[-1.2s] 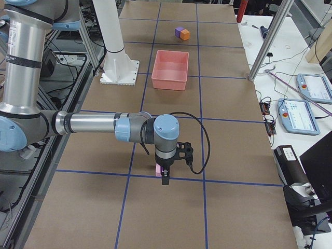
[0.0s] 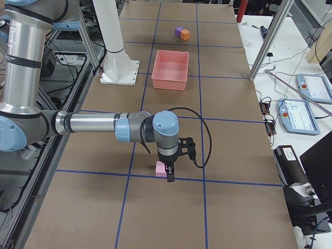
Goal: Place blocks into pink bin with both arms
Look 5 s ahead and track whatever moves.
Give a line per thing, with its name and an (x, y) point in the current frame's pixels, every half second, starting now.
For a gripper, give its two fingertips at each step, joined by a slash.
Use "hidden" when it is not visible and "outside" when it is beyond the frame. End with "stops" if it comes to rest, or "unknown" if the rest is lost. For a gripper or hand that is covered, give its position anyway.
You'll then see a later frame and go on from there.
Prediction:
orange block: (185, 35) (185, 35) (185, 35) (185, 35) (185, 35) (185, 35) (185, 35) (184, 35) (183, 34) (184, 33) (179, 39)
robot's left gripper: outside outside (197, 6)/(191, 9) (192, 22)/(186, 26) (190, 30)/(184, 33) (189, 31)/(183, 35) (188, 32)/(182, 36) (187, 35)/(181, 38) (185, 35)/(181, 38) (186, 32)/(182, 34) (182, 38)/(179, 41)
robot's right gripper: (168, 161)/(170, 180) (174, 157)/(179, 174) (175, 155)/(181, 172) (175, 154)/(181, 171) (175, 154)/(181, 171) (175, 154)/(180, 171) (175, 154)/(180, 172) (175, 154)/(180, 172) (175, 154)/(180, 172) (175, 151)/(180, 169) (180, 140)/(183, 157)

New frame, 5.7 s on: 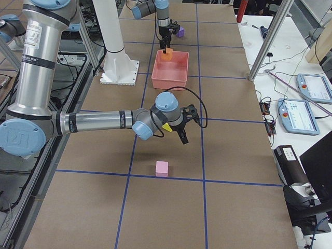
orange block: (167, 54) (165, 63) (163, 68) stops
yellow block: (169, 124) (169, 124) (169, 124) (169, 124) (169, 124) (172, 107) (175, 87) (176, 75) (173, 74) (169, 74) (169, 74)
robot's left gripper: (169, 49)/(165, 54) (178, 39)/(172, 45) (192, 25)/(184, 30) (192, 24)/(185, 29) (192, 24)/(185, 29) (196, 21)/(188, 25) (196, 16)/(188, 21) (192, 18)/(184, 23) (191, 20)/(184, 24) (190, 22)/(183, 26) (187, 26)/(180, 29)
robot's right gripper: (181, 127)/(186, 141) (177, 116)/(186, 128) (170, 115)/(180, 124) (165, 118)/(175, 127) (163, 122)/(172, 129) (167, 114)/(172, 121) (173, 88)/(175, 96) (175, 65)/(174, 72) (173, 60)/(171, 66) (176, 57)/(174, 66) (182, 58)/(182, 67)

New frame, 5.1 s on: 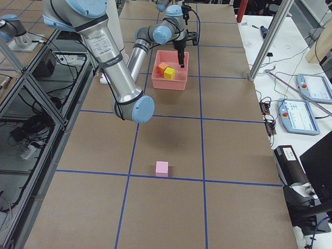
purple block: hidden hidden hidden hidden hidden (180, 33) (182, 32) (179, 42) (174, 57) (171, 65) (171, 65)
robot's left gripper: (187, 26)/(179, 30) (184, 28)/(176, 31) (182, 30)/(175, 33) (182, 31)/(176, 34) (182, 33)/(177, 35) (182, 34)/(177, 35) (185, 31)/(181, 33) (182, 37)/(178, 40) (181, 40)/(175, 45) stops
robot's right gripper: (183, 58)/(183, 68) (185, 61)/(186, 71) (187, 66)/(189, 76) (190, 72)/(193, 82) (193, 78)/(198, 89) (201, 95)/(208, 106) (196, 113)/(205, 126) (183, 132)/(191, 146) (171, 149)/(174, 165) (172, 160)/(171, 177) (170, 160)/(168, 176)

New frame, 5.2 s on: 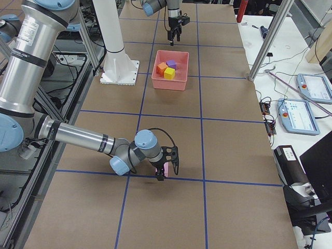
pink block: (162, 169) (162, 169) (162, 169) (165, 166) (170, 160) (175, 140) (181, 110) (185, 82) (174, 71) (164, 65) (159, 79)
robot's left gripper: (179, 42)/(172, 46) (179, 42)/(173, 46) (179, 42)/(173, 46) (179, 42)/(173, 46) (182, 40)/(175, 44) (193, 28)/(186, 32) (198, 13)/(191, 18) outside/(193, 5) outside/(191, 2) stops
robot's right gripper: (166, 161)/(165, 177) (161, 161)/(160, 177) (161, 161)/(161, 177) (161, 161)/(162, 176) (166, 158)/(168, 167) (180, 138)/(182, 146) (186, 106)/(188, 114) (184, 76)/(184, 84) (174, 61)/(173, 68) (165, 60)/(163, 67) (167, 59)/(165, 67)

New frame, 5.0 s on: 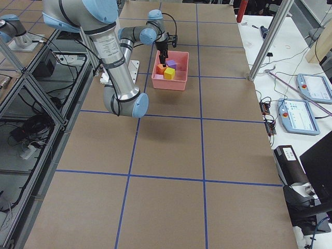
robot's left gripper: outside/(190, 1) outside/(188, 1) outside outside outside stops
robot's right gripper: (166, 59)/(165, 67) (183, 60)/(183, 69) (202, 79)/(207, 90) (212, 109)/(220, 122) (203, 146)/(210, 163) (185, 168)/(188, 187) (179, 171)/(182, 191) (178, 173)/(180, 193) (173, 175)/(175, 195) stops

